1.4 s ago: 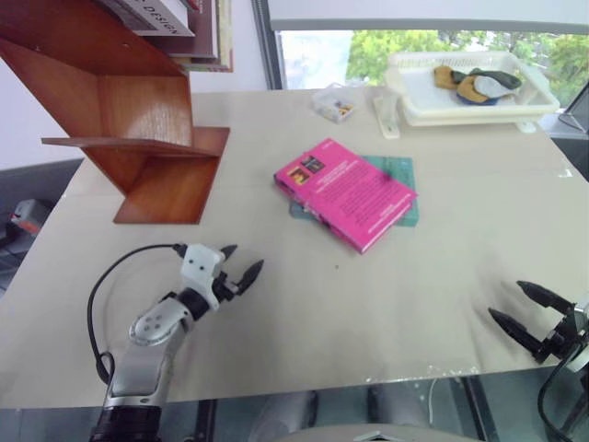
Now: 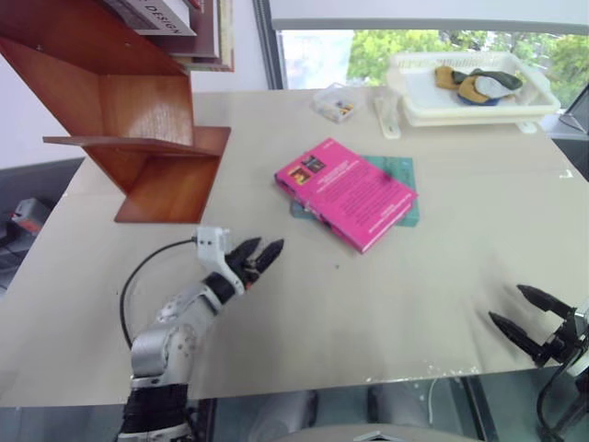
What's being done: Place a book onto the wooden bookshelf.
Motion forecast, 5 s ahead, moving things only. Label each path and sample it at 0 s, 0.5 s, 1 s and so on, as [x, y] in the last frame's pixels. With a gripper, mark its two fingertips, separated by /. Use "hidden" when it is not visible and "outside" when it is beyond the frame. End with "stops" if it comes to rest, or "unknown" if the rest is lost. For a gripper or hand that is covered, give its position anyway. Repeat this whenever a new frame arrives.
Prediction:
pink book: [346, 194] [349, 192] [351, 192] [351, 192] [350, 191] [372, 128] [360, 136] [289, 118] [193, 126] [102, 124] [98, 118]
left gripper: [260, 238]/[283, 239] [306, 232]/[322, 226] [332, 226]/[347, 214] [337, 220]/[350, 198] [337, 215]/[345, 202] [348, 175]/[358, 173] [342, 136]/[347, 149] [276, 102]/[278, 120] [185, 104]/[183, 127] [83, 102]/[80, 125] [91, 99]/[87, 123]
right gripper: [517, 285]/[488, 312] [495, 285]/[473, 325] [486, 291]/[465, 336] [491, 294]/[467, 339] [489, 289]/[464, 333] [486, 279]/[461, 324] [487, 242]/[470, 286] [472, 208]/[472, 247] [453, 196]/[463, 233] [457, 177]/[474, 215] [468, 169]/[486, 210]

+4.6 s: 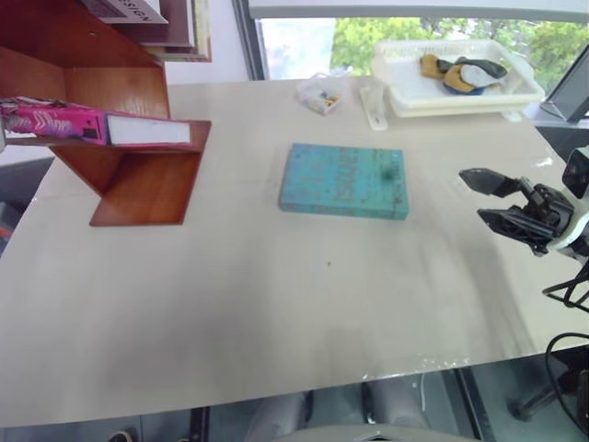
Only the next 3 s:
pink book: [85, 122] [101, 117] [100, 120] [98, 124] [98, 126] [100, 126] [111, 123]
left gripper: [63, 101]/[60, 123] [98, 99]/[94, 123] [64, 95]/[67, 119] [30, 92]/[40, 116] [100, 101]/[110, 137] [255, 177]/[269, 219] [253, 246]/[275, 267]
right gripper: [459, 173]/[478, 211] [470, 168]/[488, 210] [476, 170]/[492, 211] [482, 171]/[496, 213] [489, 175]/[501, 219] [497, 205]/[503, 249] [496, 260]/[481, 294]

